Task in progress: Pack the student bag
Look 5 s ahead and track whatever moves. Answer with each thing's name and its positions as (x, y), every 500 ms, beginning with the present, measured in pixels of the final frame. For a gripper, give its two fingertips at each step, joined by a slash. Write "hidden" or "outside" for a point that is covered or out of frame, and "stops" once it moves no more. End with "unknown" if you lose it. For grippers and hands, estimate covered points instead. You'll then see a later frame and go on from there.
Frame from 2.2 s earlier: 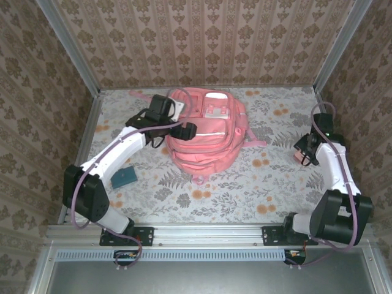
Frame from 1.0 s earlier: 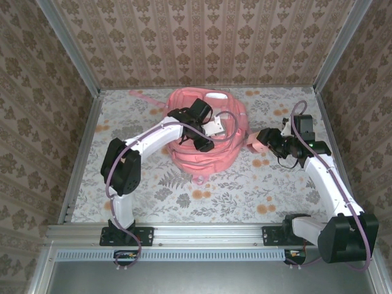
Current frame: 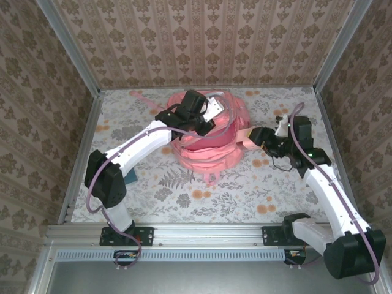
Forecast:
small pink pouch: (247, 138) (241, 136) (235, 134) (230, 132) hidden hidden hidden hidden hidden hidden hidden
robot's left gripper: (211, 121)/(211, 121) (215, 120)/(215, 120) (216, 119)/(216, 119) (216, 119)/(216, 119) (217, 119)/(217, 119) (216, 119)/(216, 119) (222, 125)/(222, 125) (205, 124)/(217, 130) (176, 154)/(186, 151) (183, 154)/(189, 150) (186, 154)/(188, 151)
robot's right gripper: (248, 135)/(255, 141) (232, 128)/(238, 136) (225, 117)/(230, 127) (228, 120)/(234, 132) (226, 126)/(229, 131) (226, 123)/(229, 131) (242, 135)/(245, 142) (241, 149)/(252, 156) (214, 162)/(227, 165) (209, 160)/(222, 163) (208, 161)/(221, 164)

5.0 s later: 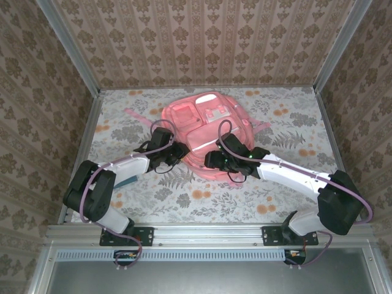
pink backpack: (209, 135) (209, 135) (209, 134) (209, 134) (207, 135) (206, 135) (207, 135) (208, 134) (208, 134) (208, 133) (202, 130)
robot's left gripper: (186, 154)/(188, 151) (188, 151)/(188, 151) (188, 147)/(188, 147) (188, 148)/(188, 148) (184, 146)/(184, 146) (184, 146)/(184, 146) (186, 145)/(186, 145) stops
robot's right gripper: (208, 161)/(221, 164) (200, 164)/(212, 162) (201, 166)/(210, 164) (203, 167)/(207, 166) (220, 158)/(221, 158) (203, 164)/(213, 162) (198, 165)/(209, 165) (197, 165)/(208, 165) (203, 163)/(206, 162) (207, 162)/(209, 161) (219, 156)/(220, 155)

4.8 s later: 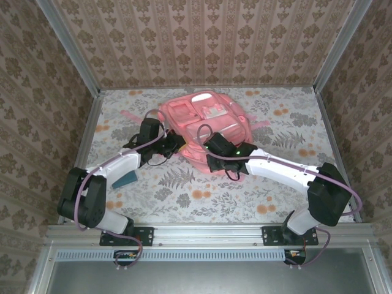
pink backpack: (206, 132) (197, 127) (195, 127) (195, 127) (195, 127) (193, 130) (190, 134) (190, 134) (190, 135) (198, 136) (205, 138)
robot's left gripper: (185, 143)/(185, 143) (177, 141)/(177, 141) (176, 141)/(176, 141) (176, 141)/(176, 141) (176, 141)/(176, 141) (168, 143)/(173, 138) (160, 157)/(164, 151) (166, 155)/(167, 152) (166, 155)/(166, 155) (167, 151)/(167, 151) (159, 145)/(164, 139)
robot's right gripper: (215, 159)/(216, 159) (223, 155)/(224, 154) (205, 161)/(213, 158) (196, 158)/(204, 157) (200, 157)/(202, 157) (201, 159)/(201, 159) (177, 162)/(177, 162) (176, 162)/(176, 162) (198, 161)/(198, 161) (218, 156)/(218, 156) (203, 169)/(204, 169)

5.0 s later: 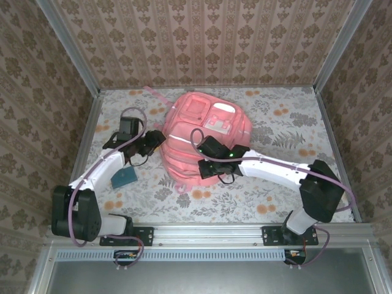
robot's left gripper: (159, 145)/(164, 139) (169, 157)/(174, 151) (174, 157)/(178, 152) (176, 153)/(176, 153) (176, 153)/(176, 153) (177, 153)/(179, 150) (170, 139)/(181, 134) (192, 128)/(197, 126) stops
robot's right gripper: (204, 169)/(204, 169) (191, 165)/(191, 165) (191, 165)/(191, 165) (211, 162)/(211, 162) (229, 149)/(229, 149) (233, 142)/(235, 142) (226, 132)/(242, 133) (213, 138)/(227, 141) (207, 141)/(221, 142) (203, 156)/(214, 156) (211, 143)/(227, 143)

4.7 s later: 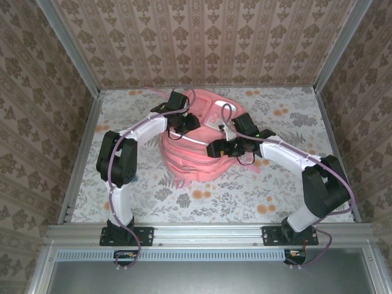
robot's left gripper: (193, 129)/(197, 127) (193, 129)/(197, 127) (192, 129)/(197, 127) (192, 129)/(197, 127) (193, 129)/(196, 127) (196, 127)/(198, 125) (189, 133)/(199, 129) (198, 159)/(210, 159) (204, 161)/(211, 161) (205, 161)/(205, 161) (203, 159)/(203, 159)
robot's right gripper: (208, 153)/(221, 152) (207, 141)/(223, 141) (206, 150)/(217, 149) (212, 156)/(216, 155) (213, 157)/(214, 157) (205, 164)/(209, 162) (216, 148)/(229, 151) (215, 142)/(225, 149) (220, 139)/(228, 147) (219, 139)/(227, 147) (214, 145)/(217, 149)

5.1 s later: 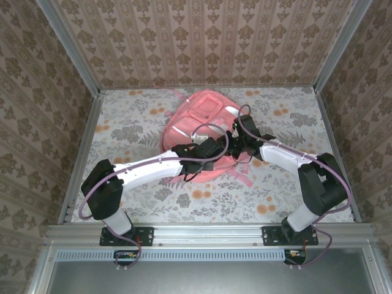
pink backpack: (206, 136) (210, 135) (220, 139) (224, 142) (223, 141) (222, 140) (221, 138) stops
teal wallet: hidden hidden hidden hidden hidden hidden hidden (124, 177) (124, 177) (138, 173) (155, 169)
robot's left gripper: (202, 159)/(202, 159) (189, 153)/(189, 153) (215, 157)/(215, 157) (226, 161)/(226, 161) (207, 160)/(207, 160) (190, 150)/(190, 150) (189, 145)/(189, 145) (153, 139)/(173, 140) (122, 176)/(141, 165) (131, 174)/(148, 163) (162, 166)/(179, 157)
robot's right gripper: (215, 146)/(216, 148) (224, 144)/(225, 144) (235, 142)/(244, 151) (239, 150)/(244, 156) (242, 152)/(243, 153) (237, 148)/(238, 149) (238, 146)/(239, 147) (232, 140)/(246, 149) (218, 142)/(235, 148) (216, 143)/(233, 149) (213, 145)/(230, 150)

